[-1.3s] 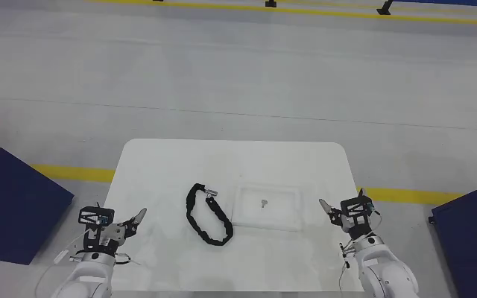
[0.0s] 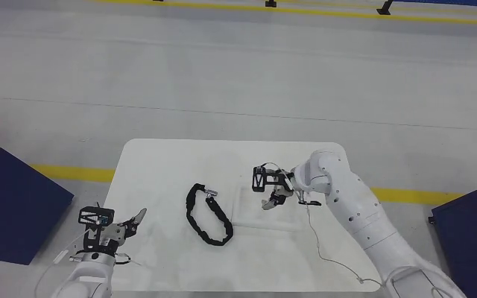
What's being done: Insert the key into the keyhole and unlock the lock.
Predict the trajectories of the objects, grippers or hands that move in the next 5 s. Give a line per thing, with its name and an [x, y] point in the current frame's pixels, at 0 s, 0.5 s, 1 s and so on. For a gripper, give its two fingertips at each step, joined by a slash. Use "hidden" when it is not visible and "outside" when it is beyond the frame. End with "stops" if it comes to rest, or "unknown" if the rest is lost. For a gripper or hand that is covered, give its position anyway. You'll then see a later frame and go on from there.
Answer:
small silver key: [264, 203] [264, 203] [264, 203] [264, 202] [265, 197] [281, 193] [306, 202] [317, 212] stops
robot's left gripper: [99, 202]/[148, 209] [99, 202]/[148, 209] [99, 202]/[148, 209] [99, 202]/[148, 209] [99, 202]/[148, 209] [99, 202]/[148, 209] [99, 202]/[148, 209] [99, 202]/[148, 209] [144, 167]/[182, 192] [186, 162]/[205, 194] [193, 173]/[206, 204]
robot's right gripper: [265, 211]/[267, 172] [268, 222]/[265, 185] [264, 212]/[263, 197] [263, 207]/[263, 204] [262, 201]/[262, 201] [278, 188]/[279, 188] [316, 204]/[316, 204] [322, 212]/[322, 212] stops

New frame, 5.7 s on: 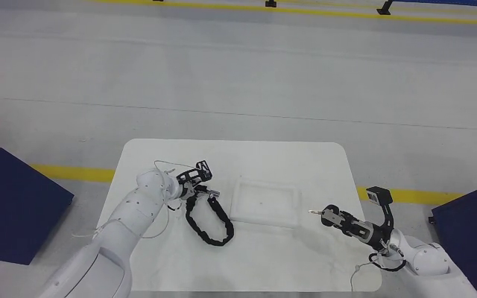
black chain lock: [209, 215] [209, 215] [209, 217] [209, 218] [206, 212] [200, 194] [204, 183] [215, 207] [216, 210] stops
robot's left gripper: [199, 183]/[204, 194] [196, 183]/[201, 194] [197, 186]/[202, 197] [199, 192]/[201, 197] [200, 182]/[201, 183] [202, 162]/[203, 163] [203, 157]/[204, 158] [206, 175]/[207, 176] [206, 174]/[208, 175] [205, 185]/[206, 186] [205, 184]/[206, 185]

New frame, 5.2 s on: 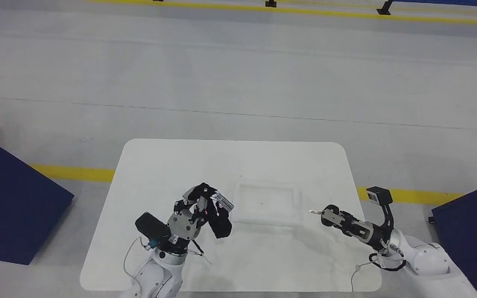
small silver key: [317, 212] [315, 212] [312, 212] [305, 217] [295, 226] [284, 234] [280, 241] [278, 238] [273, 239] [269, 241] [268, 240]
black chain lock: [215, 210] [218, 215] [221, 221] [225, 227] [230, 234] [235, 240] [239, 250] stops
robot's left gripper: [204, 185]/[205, 185] [201, 203]/[203, 203] [206, 204]/[208, 204] [211, 208]/[212, 208] [220, 217]/[221, 218] [222, 218]/[223, 219] [228, 228]/[228, 229] stops
robot's right gripper: [322, 212]/[322, 212] [322, 212]/[322, 212] [322, 212]/[322, 212] [308, 218]/[308, 218] [295, 231]/[294, 231] [289, 231]/[289, 231] [285, 238]/[285, 238] [284, 238]/[283, 238] [278, 237]/[278, 237] [275, 239]/[274, 239] [273, 238]/[272, 238]

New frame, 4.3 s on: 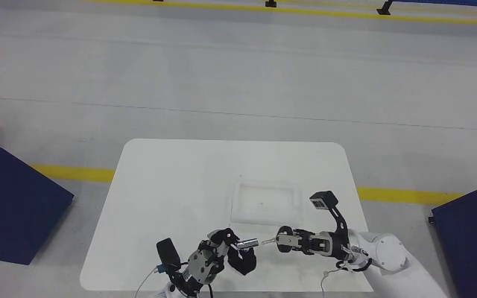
small silver key: [270, 241] [268, 240] [267, 240] [265, 240] [263, 241] stops
robot's right gripper: [276, 238]/[276, 238] [273, 238]/[273, 238] [272, 237]/[272, 237] [271, 237]/[270, 237] [268, 239]/[268, 238] [265, 241]/[264, 241] [262, 242]/[261, 242] [265, 247]/[265, 247] [264, 250]/[264, 250] [264, 241]/[264, 242] [265, 246]/[265, 247]

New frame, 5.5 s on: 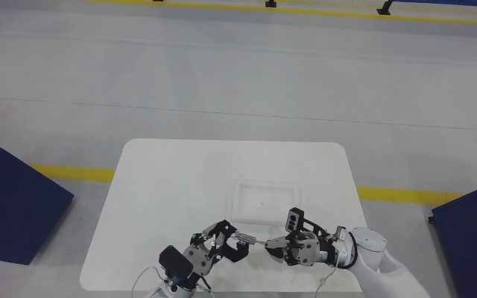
small silver key: [260, 242] [260, 242] [262, 243] [261, 243] [262, 241] [260, 241] [258, 236] stops
robot's right gripper: [265, 244]/[264, 245] [264, 241]/[264, 242] [266, 240]/[265, 240] [265, 240]/[265, 241] [265, 238]/[265, 239] [263, 237]/[263, 238] [263, 232]/[262, 246] [268, 217]/[263, 247] [272, 233]/[267, 255] [266, 222]/[259, 240] [258, 229]/[258, 230]

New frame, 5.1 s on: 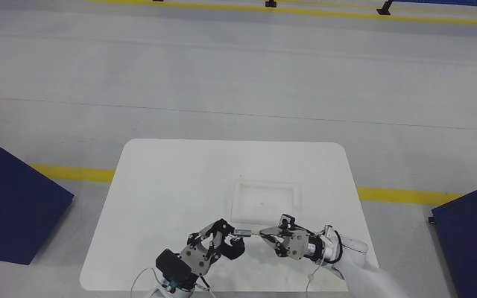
small silver key: [257, 234] [259, 238] [262, 240] [262, 239] [265, 237] [264, 239] [262, 241] [241, 227] [230, 210] [221, 202] [212, 194]
black chain lock: [232, 240] [233, 243] [236, 244] [237, 246] [239, 245] [237, 246] [236, 255] [232, 251] [225, 241] [214, 218] [202, 196]
robot's left gripper: [221, 221]/[222, 222] [224, 222]/[225, 223] [225, 223]/[226, 224] [226, 224]/[228, 225] [227, 226]/[228, 227] [226, 225]/[227, 226] [222, 223]/[223, 224] [213, 216]/[214, 217] [201, 199]/[202, 200] [183, 119]/[185, 120] [188, 146]/[189, 147]
robot's right gripper: [259, 230]/[259, 230] [262, 234]/[262, 235] [264, 237]/[264, 237] [264, 235]/[264, 235] [266, 230]/[266, 231] [266, 234]/[266, 234] [265, 232]/[265, 236] [283, 204]/[272, 248] [296, 210]/[279, 239] stops

